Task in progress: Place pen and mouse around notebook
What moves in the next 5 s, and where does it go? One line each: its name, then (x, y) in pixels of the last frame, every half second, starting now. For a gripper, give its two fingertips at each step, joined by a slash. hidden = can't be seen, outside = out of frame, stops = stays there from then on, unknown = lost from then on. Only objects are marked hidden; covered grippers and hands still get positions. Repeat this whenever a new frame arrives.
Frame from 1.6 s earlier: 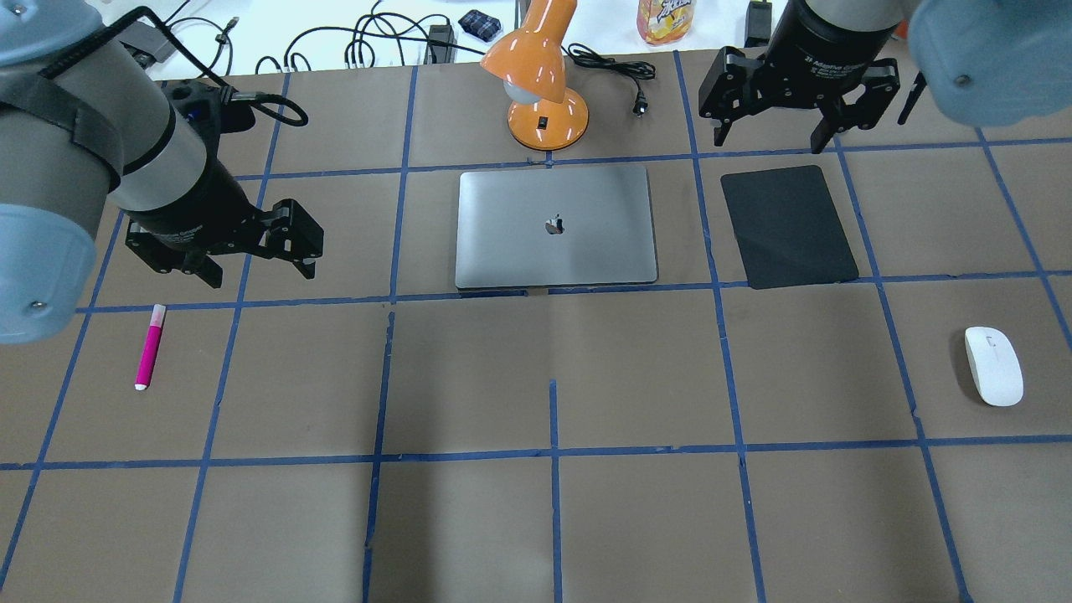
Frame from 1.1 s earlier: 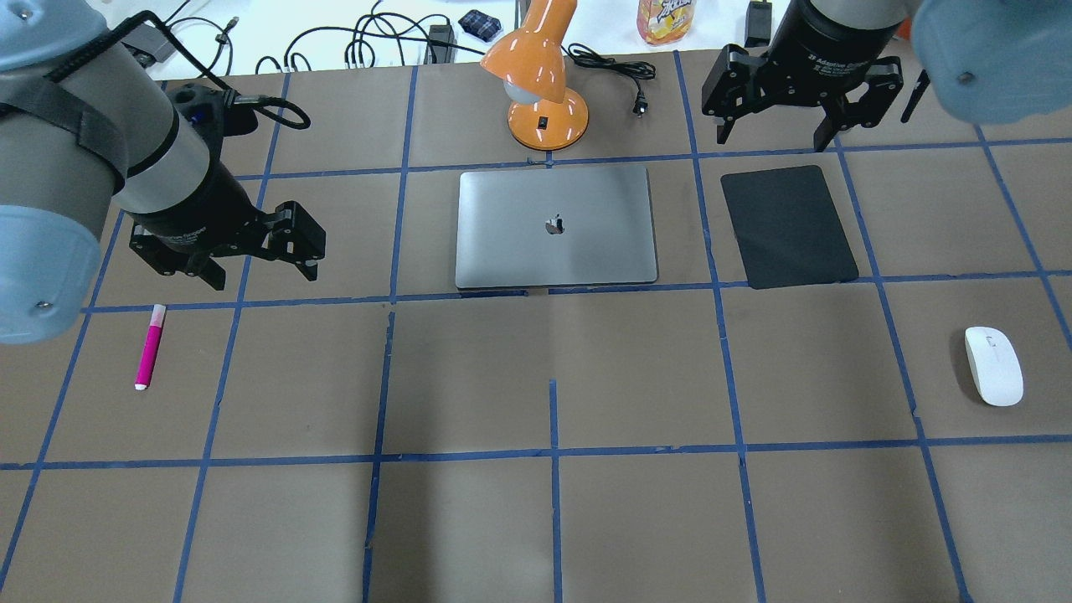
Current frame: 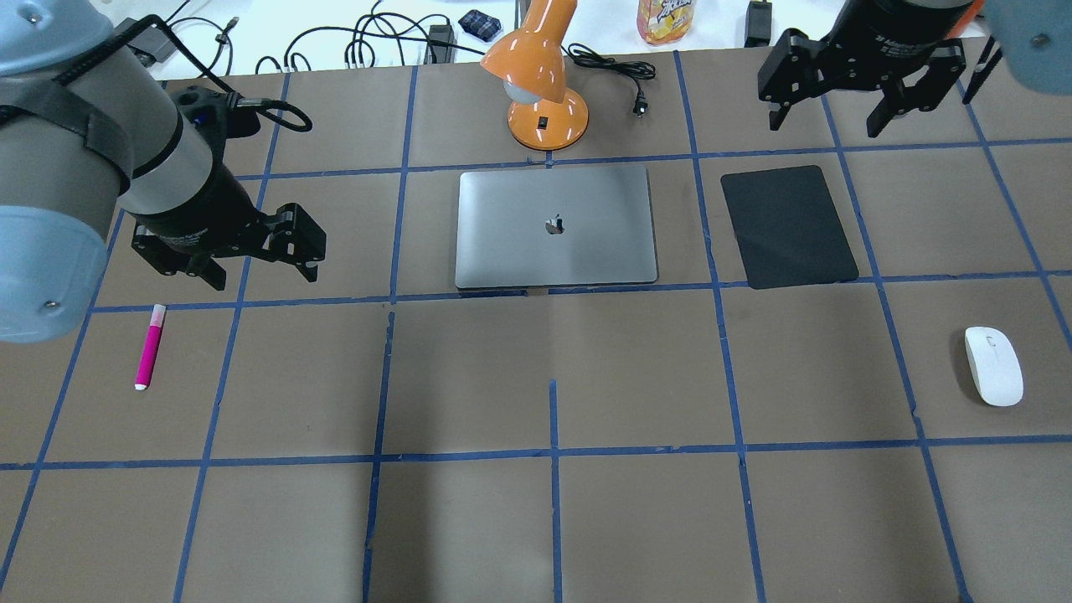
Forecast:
white computer mouse: (993, 365) (993, 365) (993, 365) (993, 365) (993, 365) (993, 365) (993, 365) (992, 366) (974, 333) (930, 249) (870, 182)
robot's left gripper: (228, 282)/(311, 274) (229, 283)/(312, 275) (228, 283)/(311, 275) (226, 285)/(310, 278) (217, 284)/(299, 276) (170, 292)/(249, 284) (121, 316)/(196, 309) (68, 349)/(138, 333) (57, 347)/(122, 339) (81, 346)/(140, 341) (120, 335)/(178, 330)
robot's right gripper: (778, 122)/(868, 130) (881, 114)/(972, 118) (962, 128)/(1057, 134) (1018, 213)/outside (996, 324)/(1069, 325) (972, 361)/(1039, 361) (963, 364)/(1029, 363) (963, 366)/(1018, 366) (972, 363)/(1015, 364) (962, 285)/(1005, 283) (841, 178)/(881, 170)

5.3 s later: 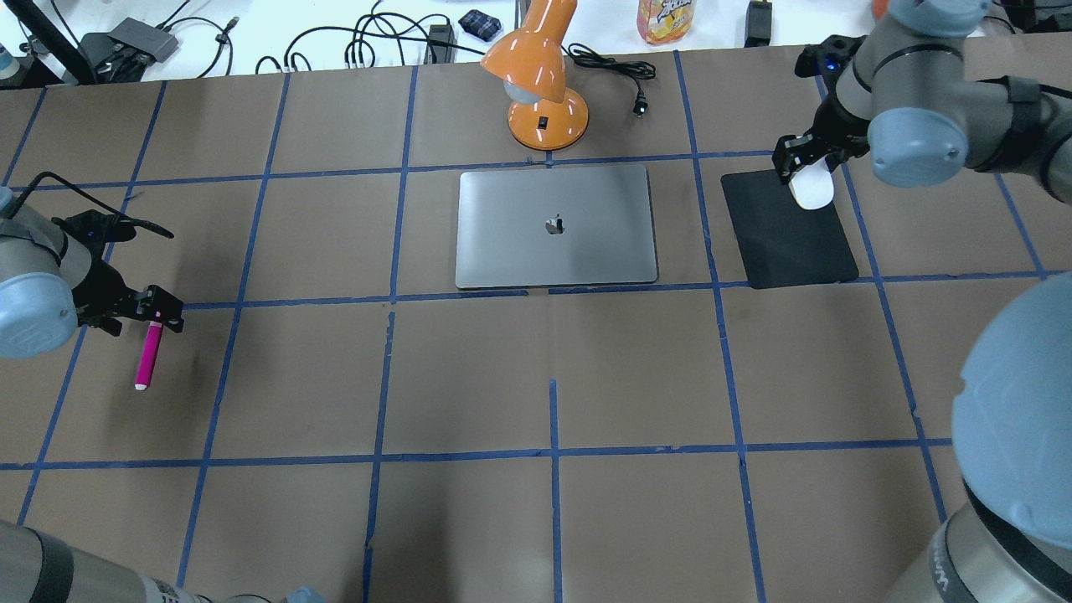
pink marker pen: (151, 347) (151, 347) (151, 347) (148, 344) (140, 334) (132, 324) (172, 297) (271, 282) (395, 290) (477, 314) (523, 333)
white computer mouse: (806, 174) (792, 202) (792, 209) stops
robot's left gripper: (122, 330)/(179, 327) (128, 333)/(183, 332) (136, 340)/(172, 338) (138, 344)/(167, 342) (145, 340)/(155, 340) (121, 327)/(132, 326) (165, 291)/(176, 288) (269, 278)/(279, 272) (386, 289)/(393, 281) (468, 315)/(473, 305) (514, 336)/(518, 326)
robot's right gripper: (786, 178)/(823, 170) (770, 204)/(806, 198) (776, 214)/(813, 209) (777, 204)/(835, 197) (785, 178)/(856, 176) (716, 165)/(802, 170) (687, 166)/(781, 170) (702, 147)/(796, 150) (722, 140)/(817, 140) stops

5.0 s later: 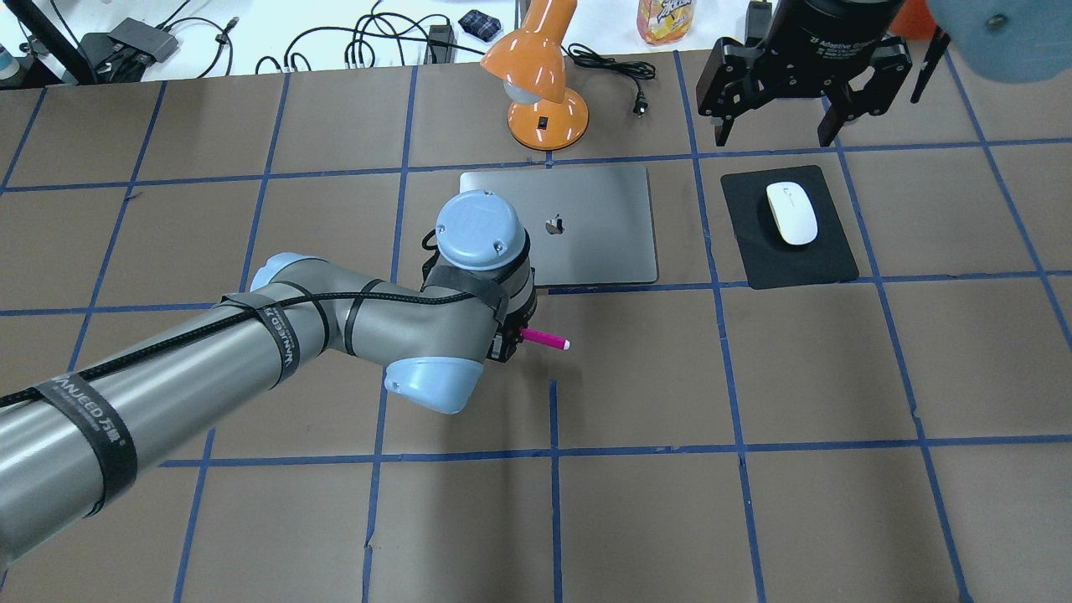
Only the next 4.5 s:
pink marker pen: (524, 333) (549, 332) (561, 339) stops
robot's left gripper: (515, 336)/(519, 326) (540, 338)/(543, 327) (553, 344)/(555, 333) (540, 353)/(559, 302) (470, 326)/(511, 280) (385, 305)/(439, 270) (311, 288)/(376, 269) (250, 278)/(326, 272) (226, 280)/(309, 280) (199, 277)/(282, 279)

